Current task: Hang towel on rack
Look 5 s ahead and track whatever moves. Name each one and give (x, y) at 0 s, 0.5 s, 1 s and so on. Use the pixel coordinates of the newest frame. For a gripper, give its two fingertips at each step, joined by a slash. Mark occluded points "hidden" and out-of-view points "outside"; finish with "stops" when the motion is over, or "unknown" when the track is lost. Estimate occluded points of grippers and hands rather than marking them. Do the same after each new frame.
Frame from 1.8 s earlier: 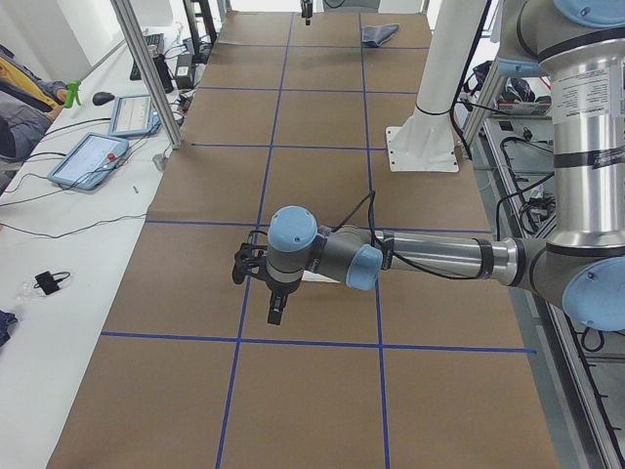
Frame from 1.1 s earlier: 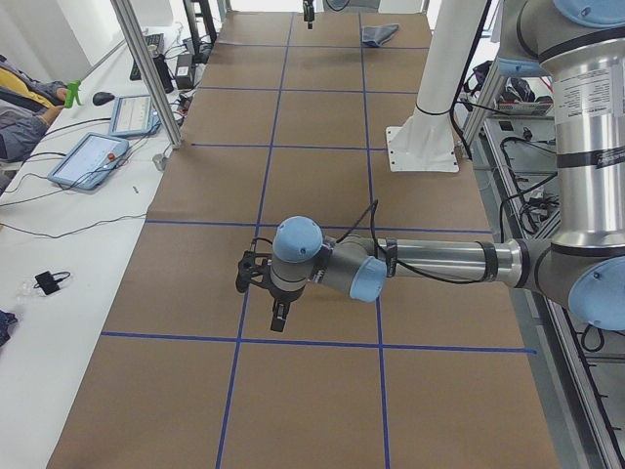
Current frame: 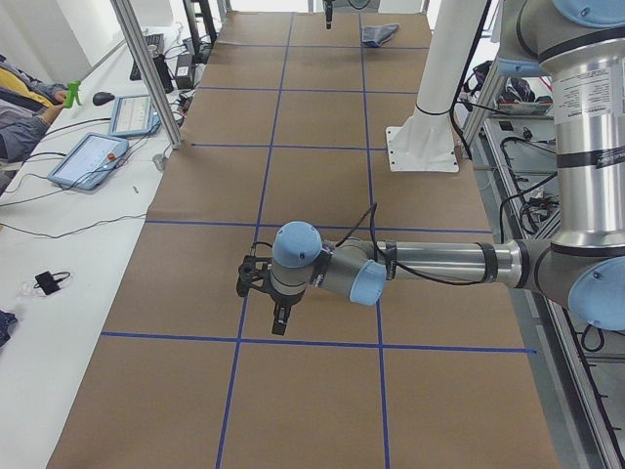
blue and grey towel: (379, 34) (379, 34) (379, 34) (379, 34) (379, 34) (377, 35) (369, 37) (362, 39) (345, 43) (306, 52) (291, 73)
robot's left gripper: (278, 327)/(285, 294) (276, 326)/(284, 292) (275, 324)/(283, 291) (274, 322)/(283, 289) (271, 319)/(280, 286) (270, 317)/(279, 284) (270, 318)/(279, 285) (270, 317)/(279, 284) (263, 304)/(271, 271) (247, 260)/(252, 228) (238, 204)/(236, 175)
robot's right gripper: (334, 33)/(334, 25) (349, 42)/(348, 31) (359, 43)/(358, 32) (365, 46)/(363, 36) (369, 47)/(367, 40) (371, 46)/(369, 40) (371, 43)/(371, 42) (364, 39)/(364, 39) (338, 29)/(338, 29) (311, 29)/(312, 29) (295, 50)/(295, 49)

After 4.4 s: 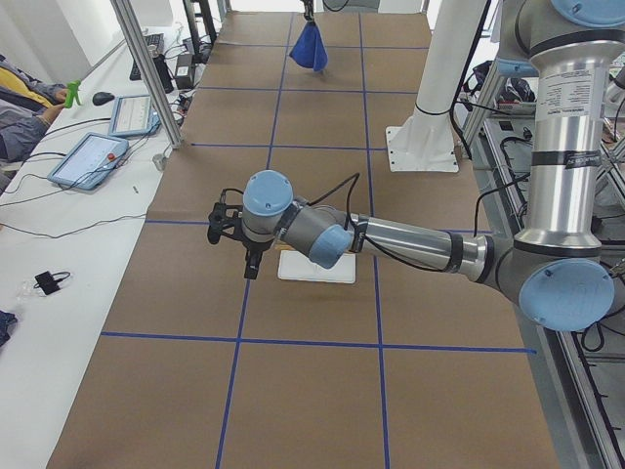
blue and grey towel: (309, 49) (294, 70) (274, 85) (257, 98) (255, 107) (253, 115) stops
robot's left gripper: (249, 269)/(255, 236) (239, 213)/(238, 183) (246, 166)/(236, 140) (264, 140)/(243, 121) (268, 125)/(244, 112) (266, 118)/(241, 108) (268, 111)/(243, 103) (264, 107)/(239, 98) (262, 106)/(238, 98) (254, 103)/(245, 100) (250, 101)/(250, 101)
robot's right gripper: (314, 28)/(314, 27) (298, 47)/(298, 47) (271, 61)/(271, 61) (255, 70)/(255, 70) (252, 79)/(252, 79) (247, 81)/(247, 81) (244, 79)/(245, 79) (246, 79)/(246, 79) (249, 77)/(249, 77) stops

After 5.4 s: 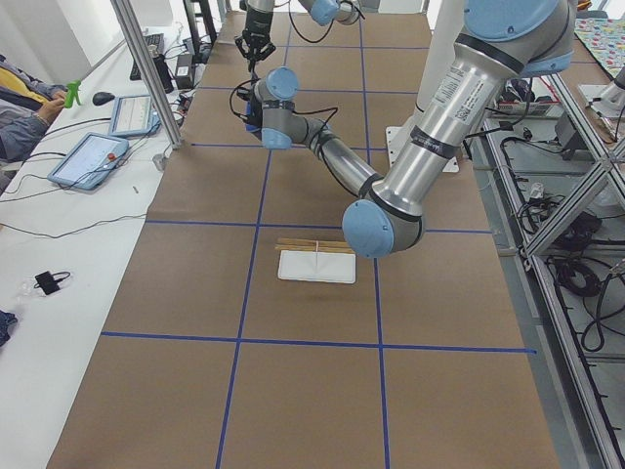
blue and grey towel: (257, 112) (257, 129) (258, 144) (261, 143) (269, 152) (293, 188) (300, 222) (297, 244) (295, 249) stops
robot's left gripper: (250, 103)/(250, 103) (250, 102)/(250, 102) (251, 100)/(251, 100) (255, 102)/(255, 102) (273, 122)/(273, 122) (299, 157)/(299, 156) (301, 202)/(301, 202) (295, 245)/(295, 245) (296, 266)/(296, 266) (299, 281)/(299, 277) (294, 295)/(293, 272)
robot's right gripper: (252, 75)/(253, 75) (253, 75)/(254, 75) (248, 68)/(268, 71) (255, 56)/(279, 59) (258, 52)/(280, 53) (260, 53)/(279, 52) (262, 54)/(281, 52) (265, 52)/(281, 48) stops

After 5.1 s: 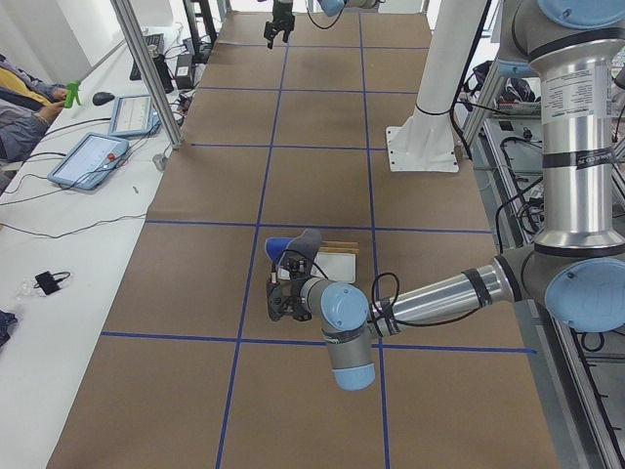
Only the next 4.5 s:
robot's left gripper: (290, 299)/(288, 270) (263, 320)/(267, 285) (232, 331)/(241, 297) (213, 330)/(228, 298) (221, 321)/(236, 288) (235, 323)/(249, 291) (239, 326)/(253, 293) (244, 328)/(257, 295) stops
robot's right gripper: (272, 51)/(286, 45) (281, 46)/(290, 37) (287, 35)/(292, 25) (295, 26)/(297, 16) (304, 22)/(303, 13) (312, 21)/(310, 15) stops

